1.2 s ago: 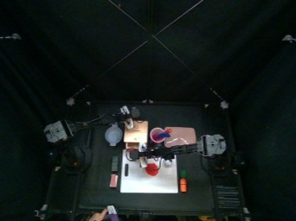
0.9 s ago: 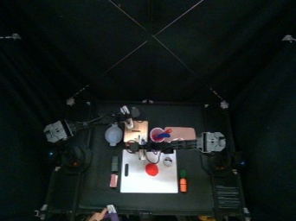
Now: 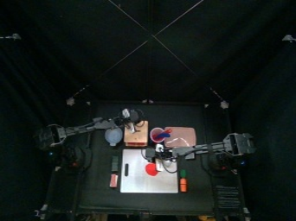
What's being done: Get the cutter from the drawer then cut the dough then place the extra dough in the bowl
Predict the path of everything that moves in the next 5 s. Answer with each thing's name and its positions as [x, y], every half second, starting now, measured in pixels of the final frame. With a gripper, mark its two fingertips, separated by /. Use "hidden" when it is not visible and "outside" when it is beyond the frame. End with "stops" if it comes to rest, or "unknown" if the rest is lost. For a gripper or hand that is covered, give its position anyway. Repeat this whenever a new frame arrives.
round metal cutter: [168, 161] [168, 161] [168, 161] [165, 161] [155, 167] [152, 168] stops
robot's left gripper: [143, 120]/[144, 126] [136, 139]/[136, 147] [134, 140]/[135, 147] [134, 141]/[134, 148] [132, 141]/[133, 149] [132, 142]/[132, 149] [132, 142]/[132, 149] [135, 145]/[135, 152] [146, 157]/[145, 167] [149, 163]/[149, 173] [149, 163]/[149, 173]
robot's right gripper: [150, 162]/[150, 161] [167, 164]/[167, 155] [166, 165]/[165, 157] [159, 164]/[159, 161] [150, 170]/[150, 167] [150, 170]/[150, 168] [149, 172]/[149, 166] [152, 170]/[151, 161] [161, 168]/[160, 159] [155, 174]/[153, 165] [156, 177]/[154, 168]

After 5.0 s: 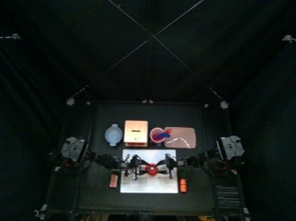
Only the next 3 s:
robot's left gripper: [149, 163]/[149, 173] [149, 164]/[149, 173] [149, 166]/[148, 172] [148, 169]/[148, 174] [147, 170]/[147, 175] [147, 170]/[147, 175] [150, 167]/[150, 177]

